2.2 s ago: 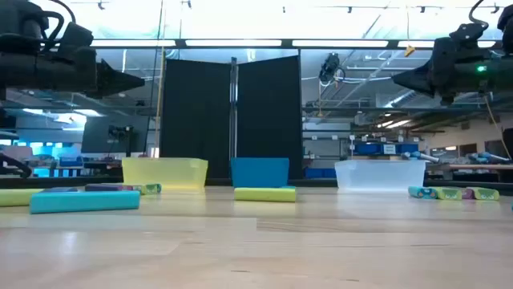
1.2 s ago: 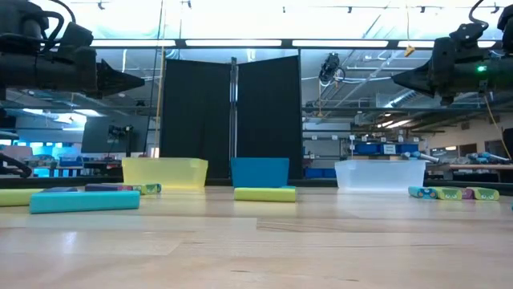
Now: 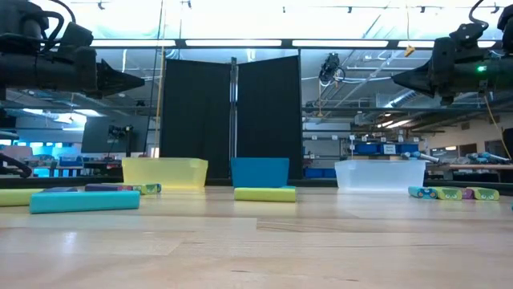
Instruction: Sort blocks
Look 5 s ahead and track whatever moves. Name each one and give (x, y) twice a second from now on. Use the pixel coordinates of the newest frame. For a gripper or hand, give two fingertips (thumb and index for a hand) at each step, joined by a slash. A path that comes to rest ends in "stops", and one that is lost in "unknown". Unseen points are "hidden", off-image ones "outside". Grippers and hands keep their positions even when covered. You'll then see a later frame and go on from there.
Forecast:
robot's right gripper: (393, 79)/(394, 81) (393, 79)/(394, 81) (393, 79)/(394, 81) (393, 79)/(394, 81) (394, 74)/(396, 75) (402, 45)/(403, 47) (369, 62)/(369, 62) (340, 76)/(340, 76) (390, 69)/(390, 70) outside outside

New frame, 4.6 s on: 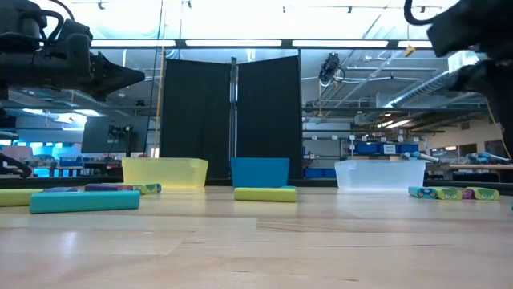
teal block: hidden hidden (511, 206) (496, 188) (481, 170) (465, 153) (433, 156) (401, 159) (375, 162) hidden hidden
robot's right gripper: outside outside outside outside outside (447, 153)/(436, 156) (355, 132)/(358, 132) (352, 145)/(359, 146) (371, 162)/(378, 162) (389, 181)/(397, 180) (383, 180)/(396, 180)

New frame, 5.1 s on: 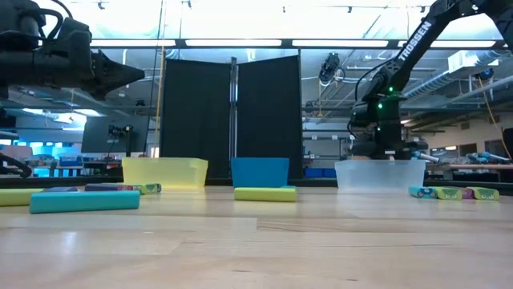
purple block: (109, 190) (109, 190) (109, 190) (109, 190) (109, 190) (109, 190) (109, 190) (100, 188) (91, 186) (108, 171) (140, 154)
robot's left gripper: (144, 76)/(144, 75) (145, 75)/(145, 74) (152, 75)/(151, 73) (160, 97)/(160, 95) (150, 131)/(149, 130) (119, 158)/(108, 155) (114, 179)/(101, 179) (106, 194)/(91, 195) (102, 195)/(91, 196) (113, 175)/(108, 175) (149, 160)/(148, 159)
robot's right gripper: (385, 179)/(397, 179) (368, 134)/(368, 134) (305, 107)/(305, 107) (290, 107)/(290, 107) (288, 105)/(289, 105) stops

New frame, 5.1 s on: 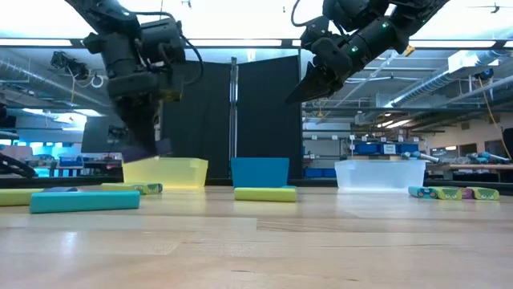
purple block: (147, 151) (170, 144) hidden hidden hidden hidden hidden hidden hidden hidden hidden
robot's left gripper: (154, 154)/(154, 153) (174, 146)/(177, 145) (189, 157)/(192, 156) (187, 177)/(191, 176) (192, 160)/(201, 158) (199, 123)/(203, 120) (199, 110)/(199, 105) (188, 120)/(184, 114) (209, 129)/(202, 121) (241, 166)/(234, 160) (250, 197)/(240, 196)
robot's right gripper: (287, 102)/(287, 103) (285, 100)/(285, 100) (284, 98)/(284, 98) (284, 98)/(284, 99) (284, 98)/(284, 99) (281, 91)/(281, 91) (275, 75)/(275, 77) (275, 81)/(275, 84) (273, 110)/(273, 114) (280, 101)/(281, 105) (283, 106)/(283, 109)

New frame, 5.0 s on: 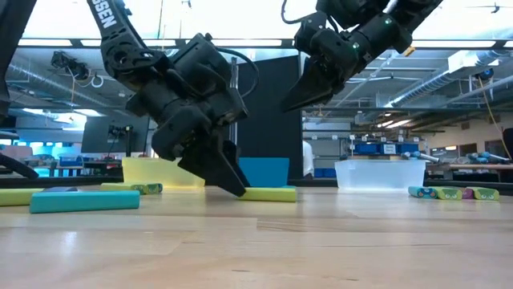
yellow-green block: (265, 194) (267, 194) (266, 178) (265, 157) (264, 140) hidden hidden hidden hidden hidden hidden
hand on the left: outside outside outside outside outside outside (0, 52)/(34, 89) (9, 47)/(48, 87) (46, 28)/(82, 70) outside outside
robot's left gripper: (250, 197)/(240, 196) (246, 199)/(242, 199) (229, 160)/(225, 157) (245, 115)/(247, 115) (254, 149)/(254, 150) (254, 165)/(254, 167) (251, 170)/(251, 171) (250, 171)/(250, 173) (253, 163)/(254, 166) (269, 134)/(269, 134) (245, 107)/(245, 106)
robot's right gripper: (283, 106)/(283, 109) (283, 106)/(283, 109) (282, 104)/(282, 107) (277, 103)/(280, 107) (281, 110)/(283, 113) (284, 114)/(286, 117) (284, 114)/(286, 117) (283, 113)/(286, 116) (282, 111)/(284, 115) (286, 118)/(288, 119) (288, 125)/(289, 126)

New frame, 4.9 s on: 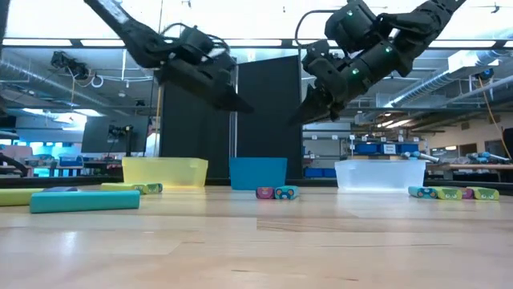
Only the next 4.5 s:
teal block: (85, 201) (85, 201) (85, 201) (85, 201) (85, 201) (85, 201) (85, 201) (89, 199) (96, 194) (96, 198)
robot's left gripper: (252, 110)/(252, 110) (229, 109)/(229, 109) (228, 97)/(228, 96) (227, 99)/(227, 99) (213, 101)/(213, 100) (170, 97)/(169, 94) (138, 139)/(130, 121) (120, 181)/(106, 171) (114, 201)/(96, 195) (107, 208)/(99, 210)
robot's right gripper: (288, 124)/(288, 125) (288, 122)/(288, 122) (300, 133)/(300, 135) (307, 131)/(308, 136) (303, 125)/(304, 130) (309, 130)/(309, 134) (314, 136)/(314, 139) stops

